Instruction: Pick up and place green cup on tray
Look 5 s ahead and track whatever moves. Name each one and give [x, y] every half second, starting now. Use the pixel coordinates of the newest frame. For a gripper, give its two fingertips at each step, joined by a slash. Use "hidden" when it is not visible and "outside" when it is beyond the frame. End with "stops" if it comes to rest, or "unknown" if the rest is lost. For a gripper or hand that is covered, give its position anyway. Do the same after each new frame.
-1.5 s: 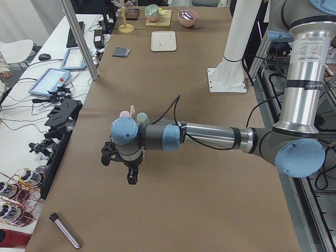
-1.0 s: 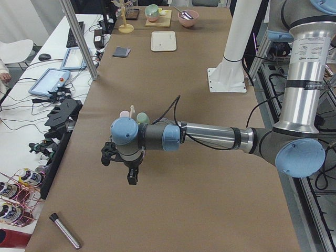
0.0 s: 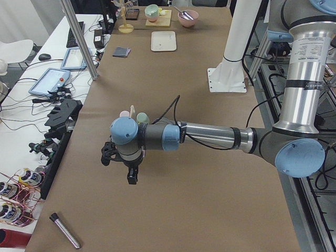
robot's left gripper: [135, 180]/[138, 161] [135, 180]/[138, 161] [135, 180]/[138, 161] [135, 180]/[138, 161] [136, 182]/[139, 162] [135, 180]/[138, 160] [134, 152]/[141, 135] [139, 118]/[150, 107] [143, 105]/[159, 102] [149, 101]/[163, 106] [153, 99]/[165, 108]
robot's right gripper: [171, 5]/[172, 0] [166, 15]/[167, 10] [164, 24]/[164, 19] [164, 29]/[164, 24] [165, 30]/[165, 26] [165, 32]/[165, 28] [165, 33]/[165, 30] stops

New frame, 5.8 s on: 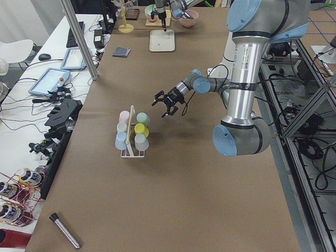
green cup: [143, 120] [143, 120] [143, 120] [143, 120] [143, 120] [142, 120] [142, 120] [142, 119] [142, 118] [141, 115] [141, 112]
cream rectangular tray: [162, 40] [161, 38] [159, 35] [158, 37] [158, 45] [161, 58] [164, 71] [160, 77] [160, 81] [162, 83] [164, 85]
robot's left gripper: [151, 108]/[160, 118] [148, 113]/[156, 123] [146, 113]/[153, 123] [145, 112]/[152, 122] [144, 114]/[151, 124] [141, 115]/[148, 125] [139, 116]/[146, 126] [138, 115]/[145, 125] [137, 116]/[143, 125] [136, 116]/[141, 123] [137, 111]/[141, 118]
robot's right gripper: [165, 30]/[165, 30] [164, 27]/[164, 27] [164, 25]/[164, 24] [163, 24]/[163, 24] [161, 32]/[161, 32] [164, 46]/[164, 45] [167, 56]/[167, 56] [165, 61]/[165, 61] [168, 67]/[168, 67] [170, 68]/[170, 68] [167, 66]/[168, 63]

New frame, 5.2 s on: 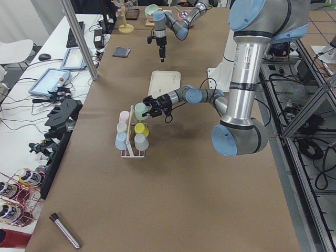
green cup: [141, 111] [141, 98] [141, 85] [139, 76] [140, 70] [147, 68] [153, 67] [156, 71] [159, 75] [161, 79] [162, 79]
robot's left gripper: [137, 108]/[141, 116] [136, 97]/[141, 105] [136, 81]/[140, 92] [132, 69]/[136, 80] [134, 66]/[141, 73] [139, 66]/[147, 68] [149, 69]/[157, 68] [154, 74]/[162, 70] [156, 78]/[164, 73] [157, 80]/[164, 76] [157, 80]/[165, 77]
robot's right gripper: [163, 62]/[164, 59] [159, 49]/[160, 46] [159, 37]/[157, 33] [158, 23]/[157, 19] [162, 17]/[162, 12] [166, 9]/[166, 5] [169, 9]/[169, 5] [170, 9]/[170, 5] stops

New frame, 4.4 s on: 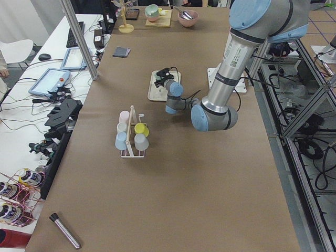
robot's left gripper: [157, 80]/[164, 76] [157, 80]/[165, 77] [156, 80]/[166, 77] [157, 78]/[168, 74] [149, 65]/[161, 62] [120, 71]/[130, 68] [101, 99]/[111, 93] [110, 144]/[114, 129] [124, 170]/[124, 152] [133, 183]/[133, 164] [134, 183]/[133, 164]

